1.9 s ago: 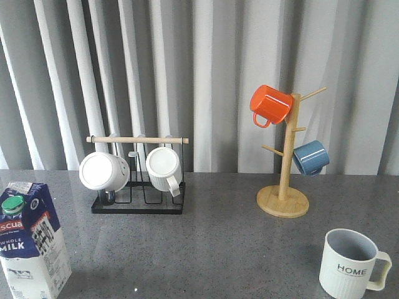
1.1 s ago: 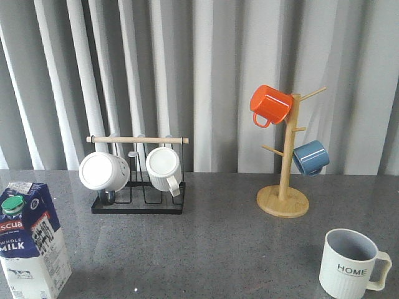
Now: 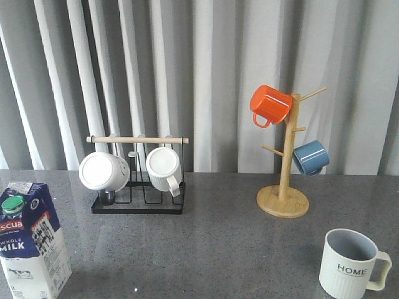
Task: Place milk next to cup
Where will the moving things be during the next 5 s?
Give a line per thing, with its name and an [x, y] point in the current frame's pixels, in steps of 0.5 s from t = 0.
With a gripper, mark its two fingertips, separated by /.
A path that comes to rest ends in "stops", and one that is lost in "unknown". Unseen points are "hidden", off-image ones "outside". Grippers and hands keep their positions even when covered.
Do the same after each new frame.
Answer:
white HOME mug: [351, 264] [351, 264] [351, 264] [351, 264] [351, 264] [351, 264] [344, 261] [301, 237] [244, 261] [243, 270] [244, 271]
robot's right gripper: outside outside outside outside outside [388, 289]/outside [379, 272]/[382, 271] [327, 232]/[328, 232] [271, 259]/[272, 258] [270, 271]/[276, 269] [271, 271]/[286, 266]

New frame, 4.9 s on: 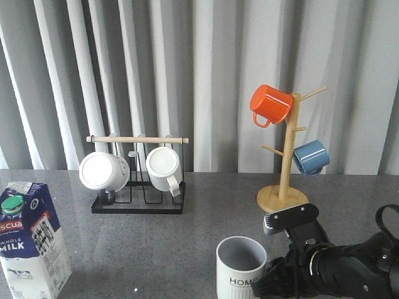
blue and white milk carton: [32, 242] [32, 242] [32, 242] [32, 242] [32, 242] [32, 242] [32, 242] [32, 242] [32, 242] [34, 238] [78, 199]
robot's left gripper: outside outside outside outside outside outside/[23, 161] outside/[13, 168] outside/[28, 183] outside/[35, 237] [11, 230]/[33, 231] [41, 201]/[60, 199]
robot's right gripper: [269, 277]/[284, 272] [296, 259]/[313, 253] outside outside outside stops

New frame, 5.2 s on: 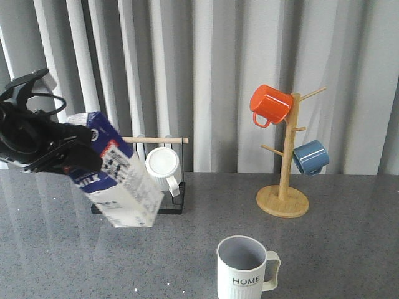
blue and white milk carton: [113, 171] [138, 199] [162, 227] [173, 239] [176, 240] [178, 243] [182, 245] [187, 246] stops
robot's left gripper: [84, 171]/[100, 169] [132, 186]/[148, 185] [153, 223]/[169, 222] [151, 233]/[167, 232] [153, 233]/[171, 232] [151, 233]/[176, 232] [153, 215]/[178, 213] [148, 167]/[173, 165] [66, 92]/[87, 93] outside outside

